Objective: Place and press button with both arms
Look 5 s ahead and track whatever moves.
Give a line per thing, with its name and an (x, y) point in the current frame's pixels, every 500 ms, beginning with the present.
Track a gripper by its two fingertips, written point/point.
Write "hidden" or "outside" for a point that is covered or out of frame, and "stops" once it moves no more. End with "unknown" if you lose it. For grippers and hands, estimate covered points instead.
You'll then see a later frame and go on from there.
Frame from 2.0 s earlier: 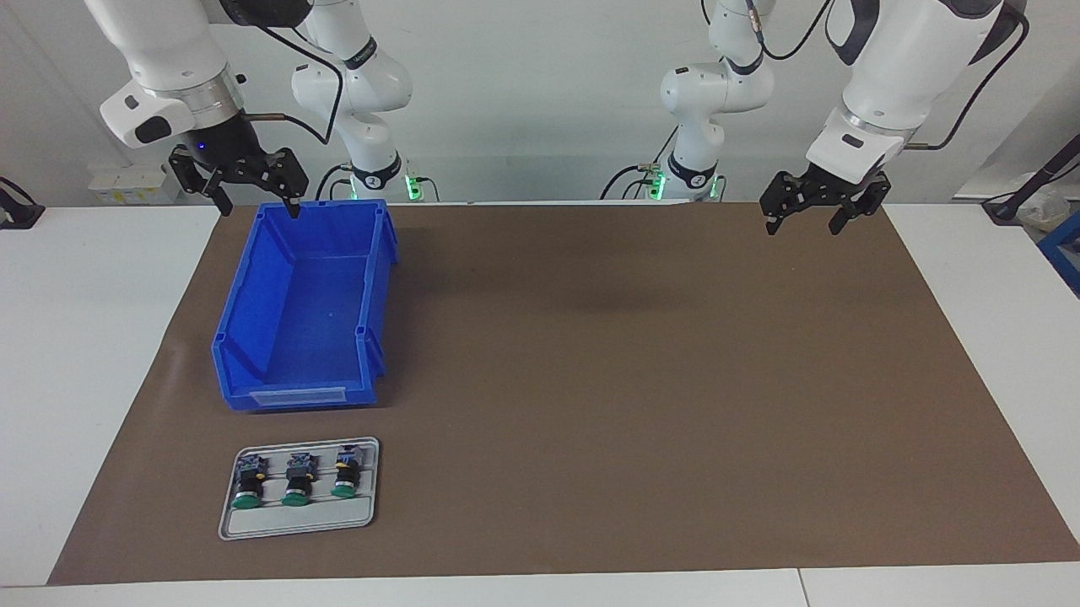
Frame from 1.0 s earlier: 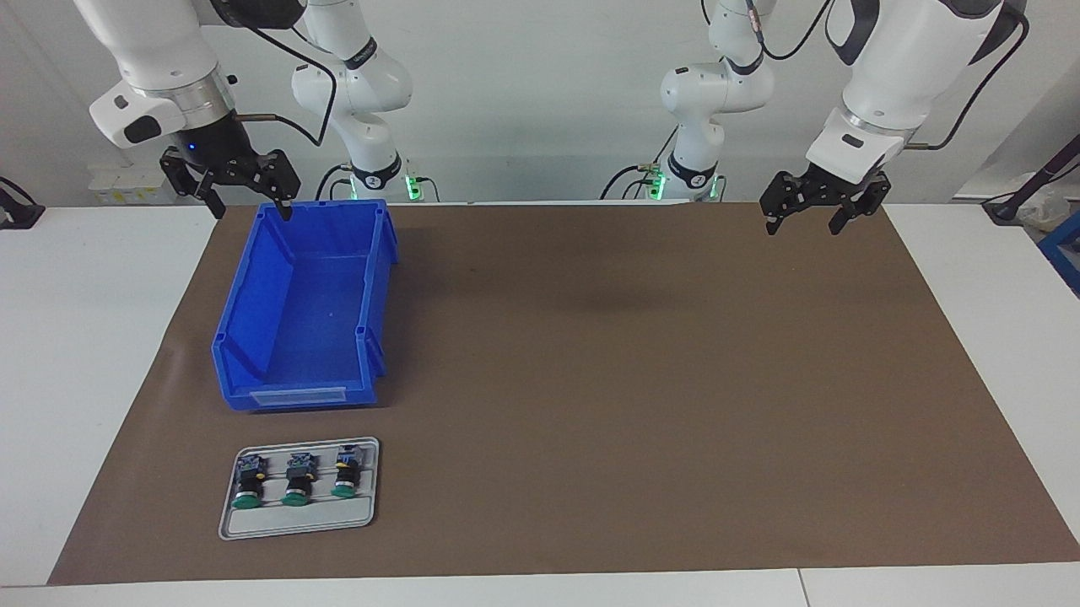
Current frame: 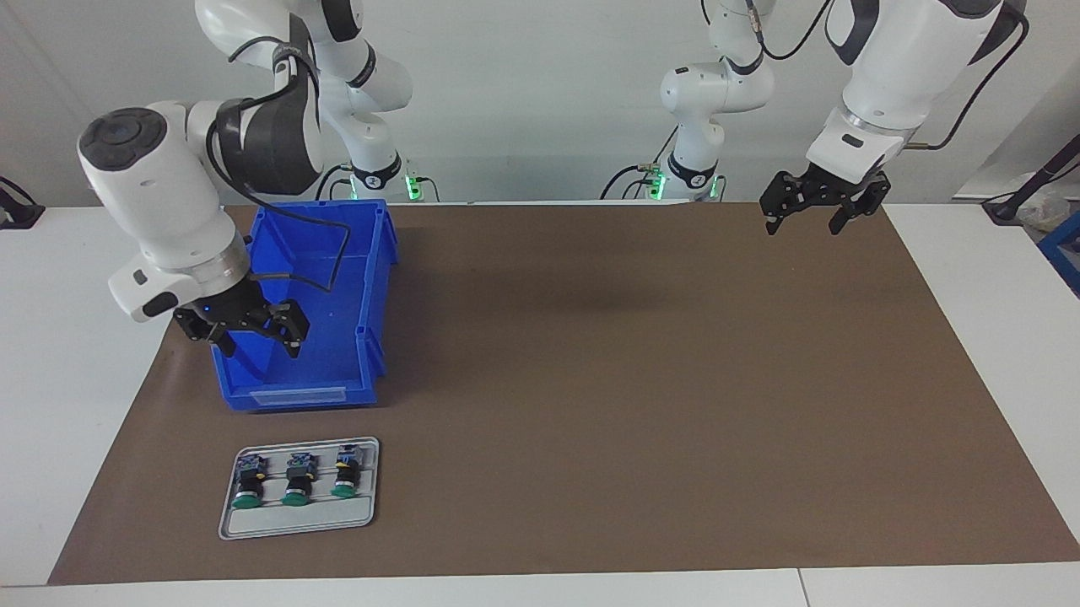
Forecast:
green-capped push button: (299, 479) (299, 479) (299, 479) (299, 479) (298, 480) (289, 477) (320, 454) (450, 418) (552, 375) (578, 361) (591, 352)
robot's left gripper: (775, 229)/(833, 228) (775, 229)/(833, 228) (775, 229)/(833, 228) (775, 229)/(833, 228) (775, 229)/(833, 228) (775, 229)/(833, 228) (775, 229)/(833, 228) (775, 229)/(833, 228) (773, 229)/(832, 228) (768, 226)/(828, 232) (757, 228)/(811, 258)
robot's right gripper: (233, 349)/(293, 351) (237, 423)/(296, 422) (260, 484)/(314, 481) (262, 490)/(313, 488) (274, 491)/(319, 488) (285, 491)/(304, 490) (304, 460)/(322, 464) (445, 420)/(455, 433) (542, 372)/(547, 386) (579, 353)/(582, 366) (581, 350)/(583, 363)

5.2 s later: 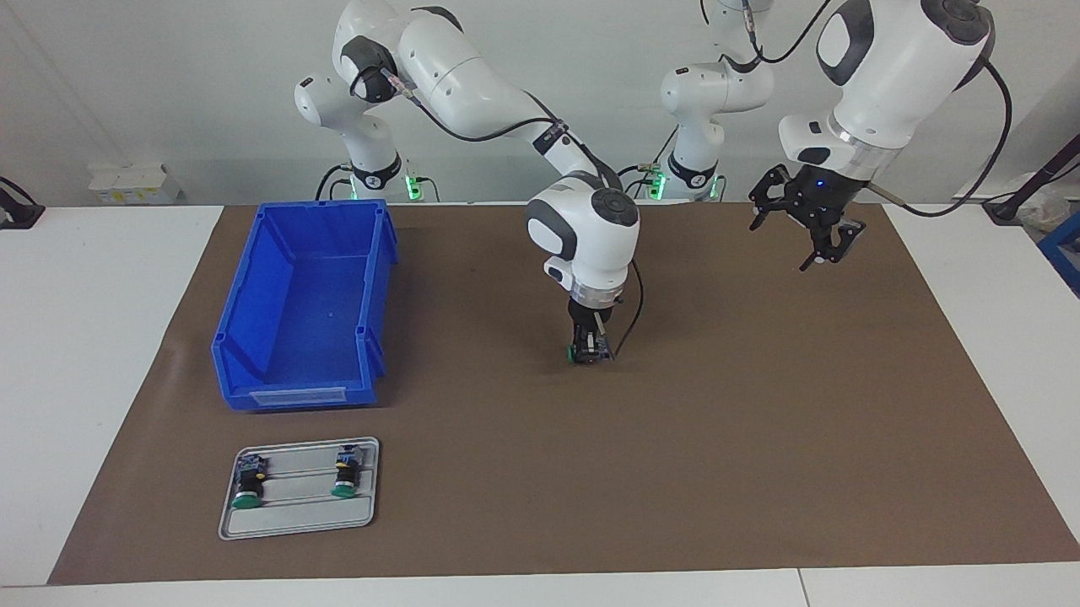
robot's left gripper: (758, 228)/(806, 264) (747, 238)/(787, 277) (680, 274)/(711, 313) (601, 303)/(623, 342) (567, 328)/(587, 365) (565, 334)/(582, 370) (565, 331)/(580, 367) (564, 338)/(579, 372) (569, 348)/(578, 369) (572, 354)/(578, 367) (576, 356)/(583, 368)
robot's right gripper: (578, 349)/(579, 361) (579, 334)/(582, 358) (552, 321)/(561, 359) (469, 305)/(490, 341) (373, 279)/(407, 307) (294, 268)/(345, 282) (268, 240)/(327, 246) stops

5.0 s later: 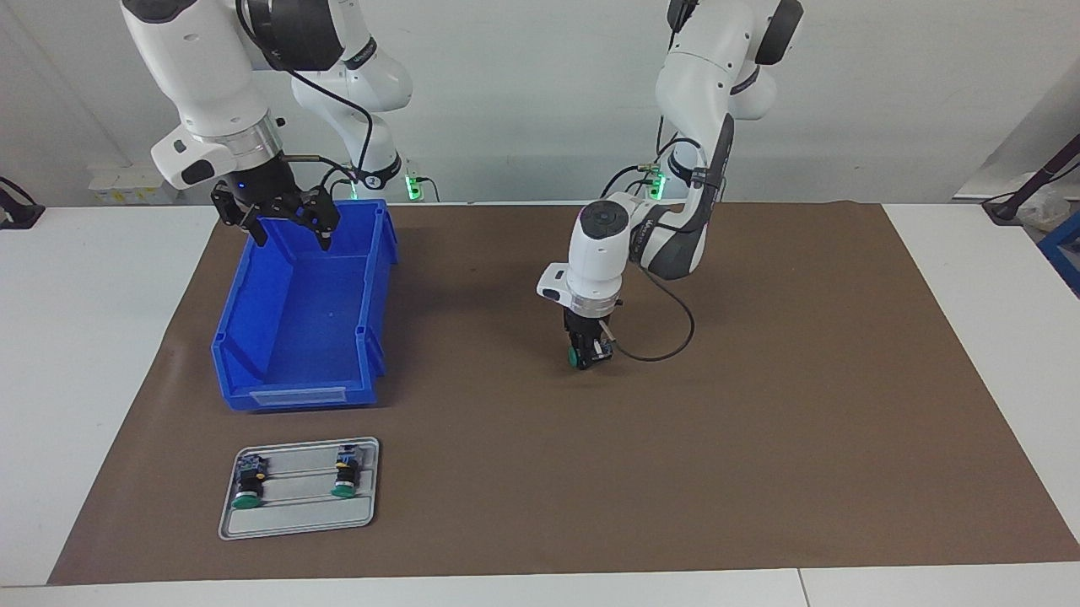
green-capped push button: (589, 352) (619, 351) (688, 339) (709, 326) (688, 318) (658, 316) (638, 312) (633, 303) (628, 290) (630, 282) (633, 282)
robot's left gripper: (576, 356)/(583, 368) (604, 359)/(614, 372) (670, 340)/(681, 355) (693, 329)/(703, 346) (672, 322)/(681, 338) (625, 322)/(633, 336) (617, 318)/(624, 332) (610, 309)/(616, 322) (607, 291)/(613, 306) (612, 282)/(617, 296) (618, 281)/(623, 294)

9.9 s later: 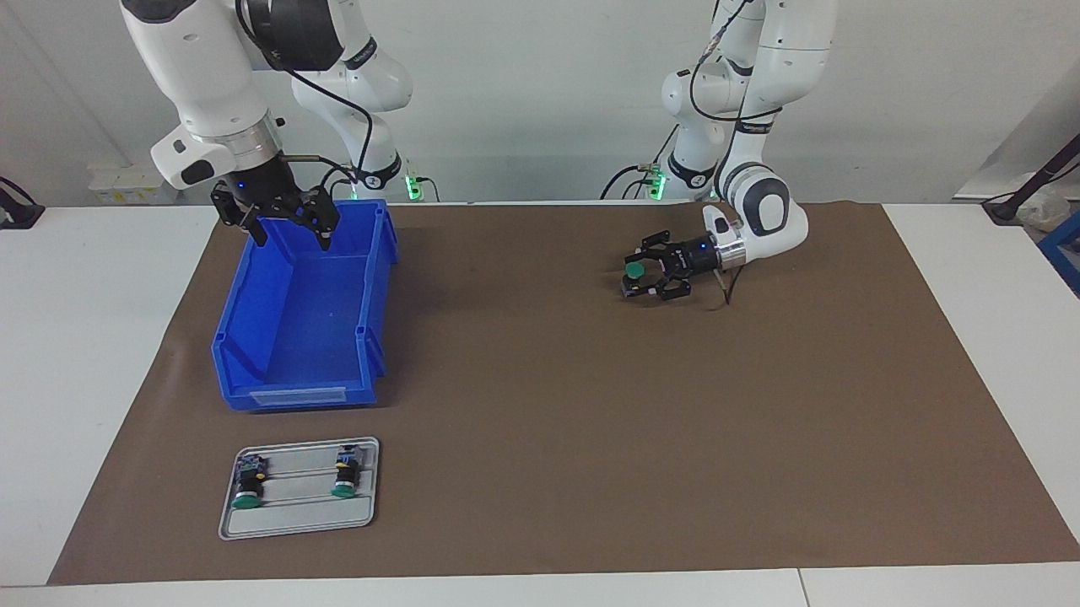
robot's left gripper: (627, 264)/(637, 293) (641, 265)/(655, 297) (673, 230)/(689, 269) (714, 168)/(738, 212) (751, 163)/(793, 190) (787, 192)/(844, 198) (808, 264)/(864, 263) (803, 297)/(860, 293) (824, 280)/(883, 272) (806, 257)/(861, 251) (731, 263)/(738, 263)

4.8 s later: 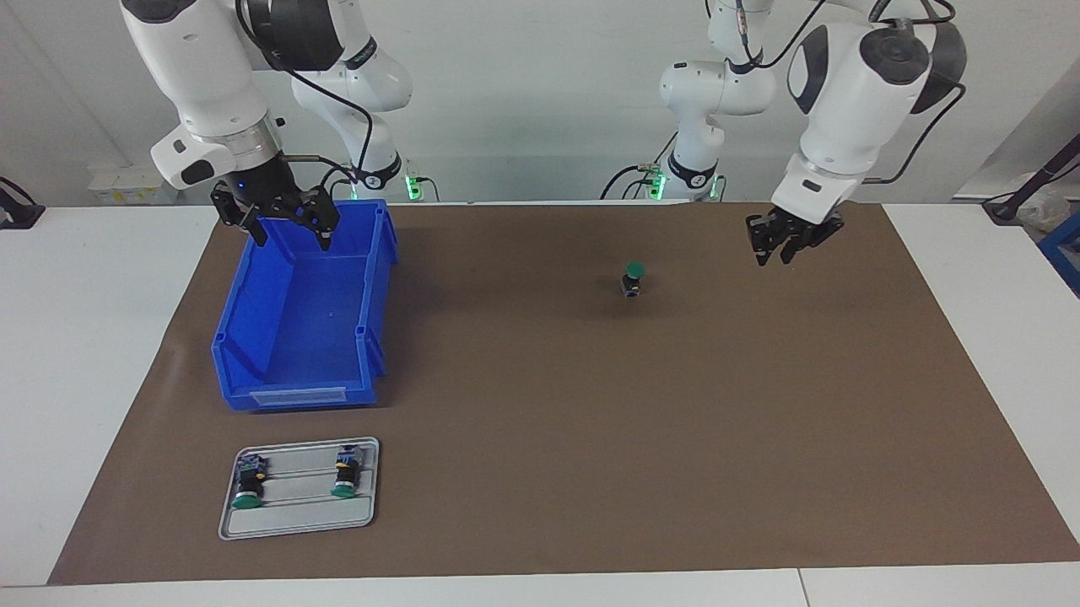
robot's left gripper: (764, 261)/(789, 258) (671, 283)/(672, 283) (635, 278)/(635, 278) (632, 272)/(633, 272) (635, 270)/(635, 270) (635, 270)/(635, 270) (638, 269)/(638, 269) (714, 248)/(716, 248) (791, 240)/(828, 240) (789, 249)/(848, 249) (789, 291)/(847, 291)
robot's right gripper: (265, 241)/(324, 245) (265, 241)/(324, 245) (265, 241)/(324, 245) (265, 241)/(324, 245) (265, 241)/(324, 245) (265, 241)/(324, 245) (267, 241)/(326, 245) (293, 240)/(353, 242) (393, 234)/(451, 233) (506, 254)/(558, 251) (570, 259)/(616, 253)

